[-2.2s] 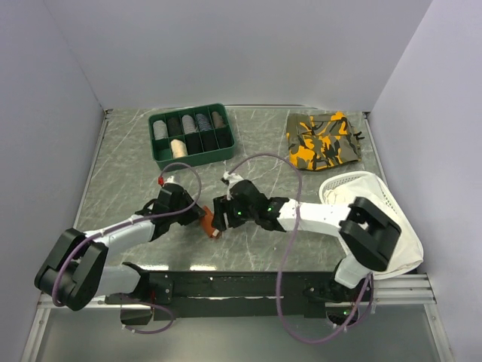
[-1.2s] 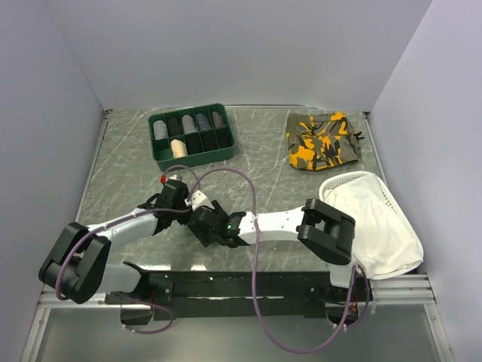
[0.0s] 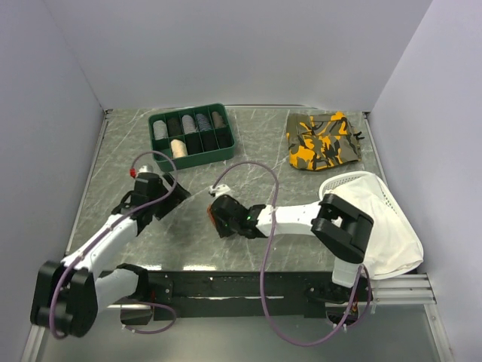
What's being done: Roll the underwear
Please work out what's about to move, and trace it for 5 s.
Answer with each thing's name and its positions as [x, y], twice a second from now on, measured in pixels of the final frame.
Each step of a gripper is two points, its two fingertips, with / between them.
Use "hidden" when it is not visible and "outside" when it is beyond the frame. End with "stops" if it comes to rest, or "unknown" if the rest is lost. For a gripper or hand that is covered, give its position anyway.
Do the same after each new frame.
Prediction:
orange rolled underwear: [215, 216] [215, 186] [198, 151] [204, 154] [209, 158] [212, 157] [214, 157] [195, 163] [183, 172] [184, 174] hidden
green divided tray with rolled garments: [191, 137] [191, 137] [191, 137] [191, 137] [192, 137] [195, 144] [198, 149] stops
robot's left gripper: [172, 207]/[189, 193] [157, 204]/[173, 188] [134, 198]/[149, 178] [136, 174]/[150, 154] [144, 169]/[158, 152] [154, 174]/[172, 160] [169, 192]/[189, 179] [137, 177]/[154, 159] [136, 180]/[152, 162] [136, 183]/[151, 165] [135, 185]/[150, 167]
robot's right gripper: [218, 229]/[224, 226] [219, 195]/[224, 194] [203, 160]/[208, 159] [207, 162]/[213, 160] [212, 167]/[217, 166] [214, 163]/[219, 162] [220, 166]/[225, 165] [199, 171]/[204, 167] [193, 176]/[196, 171] [188, 179]/[192, 174] [184, 181]/[188, 177]

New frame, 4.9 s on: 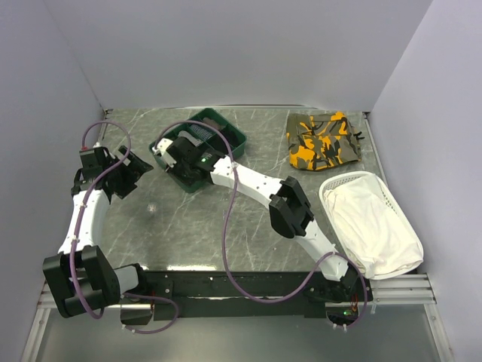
robot's right gripper: [184, 181]/[187, 177] [184, 181]/[188, 177] [186, 184]/[190, 180] [186, 187]/[190, 184] [186, 187]/[190, 184] [187, 187]/[193, 181] [190, 187]/[200, 179] [191, 175]/[197, 169] [190, 180]/[190, 180] [192, 187]/[192, 187] [191, 184]/[191, 184]

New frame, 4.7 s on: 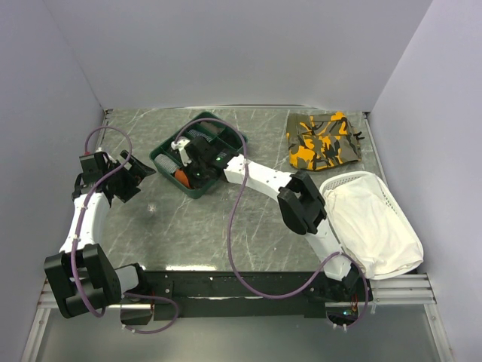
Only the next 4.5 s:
robot's left gripper: [139, 189]/[153, 171] [139, 189]/[153, 171] [140, 190]/[154, 172] [140, 190]/[154, 172] [140, 191]/[154, 173] [140, 191]/[154, 173] [139, 190]/[154, 173] [140, 185]/[156, 170] [157, 176]/[177, 166] [157, 166]/[179, 157]
robot's right gripper: [191, 187]/[191, 187] [191, 179]/[191, 179] [193, 184]/[193, 184] [187, 176]/[187, 176] [180, 172]/[180, 172] [179, 177]/[180, 177] [187, 151]/[189, 149] [244, 181]/[263, 177] [275, 180]/[296, 182] [290, 184]/[311, 189]

